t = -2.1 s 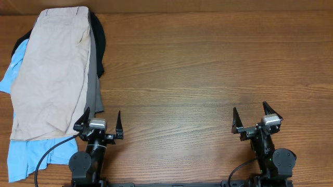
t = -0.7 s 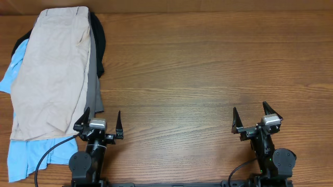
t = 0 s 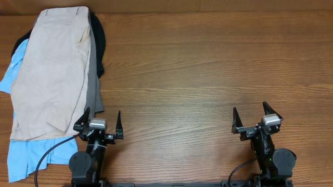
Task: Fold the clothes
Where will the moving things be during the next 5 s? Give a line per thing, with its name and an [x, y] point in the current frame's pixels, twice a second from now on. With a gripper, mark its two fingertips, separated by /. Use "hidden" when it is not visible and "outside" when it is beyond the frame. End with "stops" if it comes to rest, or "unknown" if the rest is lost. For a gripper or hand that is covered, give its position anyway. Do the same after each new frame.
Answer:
beige shorts: [53, 77] [53, 77] [53, 77] [53, 77] [53, 77] [53, 77] [53, 77] [53, 77] [53, 76] [52, 76] [112, 78]
robot's left gripper: [90, 108]/[119, 111] [90, 108]/[119, 111] [90, 108]/[119, 111] [85, 109]/[114, 110] [80, 99]/[111, 100] [85, 42]/[115, 44] [64, 37]/[90, 35] [66, 48]/[86, 48] [74, 49]/[83, 48] [73, 38]/[73, 38] [142, 17]/[142, 17]
robot's right gripper: [235, 108]/[263, 102] [235, 108]/[263, 102] [235, 108]/[263, 102] [234, 109]/[261, 104] [243, 83]/[273, 80] [239, 49]/[266, 52] [233, 45]/[257, 47] [236, 47]/[254, 49] [236, 47]/[254, 49] [236, 47]/[254, 49] [245, 46]/[263, 49]

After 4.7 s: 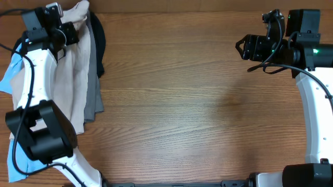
beige shorts: [52, 75] [152, 79] [196, 94] [196, 94] [196, 94] [196, 94] [195, 93] [190, 90] [172, 79] [166, 75] [166, 75]
robot's left gripper: [75, 29]/[75, 29] [197, 26]/[198, 26] [217, 33]/[239, 43] [172, 6]/[195, 16] [176, 28]/[194, 39] [179, 37]/[192, 46] [182, 39]/[189, 44] [176, 40]/[176, 40] [120, 31]/[131, 29] [120, 43]/[143, 40] [122, 40]/[145, 37]
robot's right gripper: [236, 46]/[254, 48] [277, 38]/[298, 46] [305, 42]/[326, 55] [287, 44]/[309, 54] [279, 45]/[301, 54] [279, 45]/[301, 54] [279, 44]/[302, 53] [279, 45]/[301, 53] [272, 51]/[291, 61] [216, 84]/[231, 88] [192, 92]/[208, 92]

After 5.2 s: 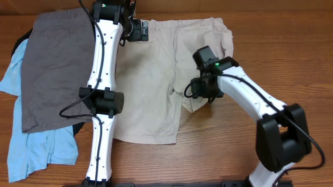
beige shorts: [166, 75] [166, 75] [166, 75] [168, 76] [172, 79] [177, 83] [177, 83] [177, 83] [196, 86] stops
robot's right gripper: [195, 95]/[210, 94] [196, 102]/[210, 101] [190, 101]/[203, 99] [209, 102]/[209, 102] [241, 101]/[241, 101] [249, 118]/[257, 121] [231, 66]/[248, 71] [238, 75]/[238, 75] [249, 74]/[266, 84] [251, 29]/[269, 34] [241, 42]/[242, 42]

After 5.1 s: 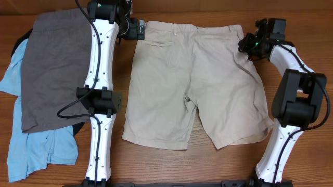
beige shorts: [197, 86] [197, 86] [197, 86] [197, 86] [197, 86] [197, 86] [202, 89] [202, 89] [202, 89] [202, 89] [205, 89]
robot's left gripper: [119, 36]/[142, 36] [119, 36]/[142, 35] [119, 36]/[142, 35] [119, 37]/[142, 36] [119, 37]/[142, 36] [119, 36]/[142, 36] [119, 36]/[142, 36] [124, 30]/[147, 32] [132, 21]/[153, 29] [115, 27]/[137, 28] [113, 29]/[135, 30]
robot's right gripper: [240, 43]/[240, 43] [228, 37]/[229, 37] [261, 34]/[280, 42] [245, 63]/[265, 74] [260, 85]/[280, 94] [265, 118]/[268, 119] [269, 115]/[280, 124] [252, 67]/[269, 79] [209, 70]/[228, 74] [188, 87]/[208, 87] [198, 100]/[220, 100]

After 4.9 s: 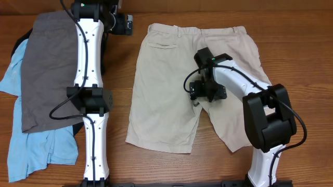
beige shorts: [202, 89] [224, 92] [239, 92] [231, 93] [223, 93] [211, 94] [186, 94] [186, 94] [186, 94] [190, 93] [199, 92]
robot's left gripper: [111, 29]/[133, 29] [126, 27]/[148, 32] [149, 30]/[167, 37] [165, 44]/[183, 47] [172, 52]/[175, 52] [129, 69]/[129, 68] [106, 74]/[125, 72] [94, 42]/[121, 42] [108, 28]/[134, 31] [106, 25]/[132, 29] [105, 25]/[132, 29]
robot's right gripper: [195, 99]/[216, 99] [231, 94]/[254, 102] [250, 76]/[271, 87] [243, 57]/[266, 66] [243, 57]/[266, 66] [243, 56]/[265, 68] [242, 57]/[264, 68] [238, 59]/[260, 70] [222, 76]/[243, 86] [194, 108]/[217, 112] [218, 101]/[238, 111]

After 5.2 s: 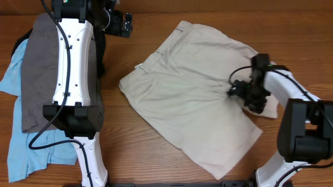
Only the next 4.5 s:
beige shorts: [203, 92] [222, 92] [222, 92] [222, 92] [222, 92] [222, 92] [217, 91] [194, 83] [181, 78] [181, 78]
robot's left gripper: [105, 26]/[132, 29] [108, 30]/[133, 34] [111, 45]/[135, 48] [112, 63]/[138, 58] [159, 19]/[179, 28] [193, 40]/[209, 54] [175, 48]/[193, 58] [127, 54]/[147, 51] [122, 57]/[144, 54] [122, 37]/[146, 32]
robot's right gripper: [232, 97]/[251, 109] [257, 84]/[277, 99] [263, 78]/[285, 98] [261, 126]/[275, 152] [249, 118]/[266, 139] [248, 116]/[266, 137] [249, 113]/[266, 133] [250, 104]/[266, 122] [254, 91]/[273, 108] [247, 79]/[267, 94]

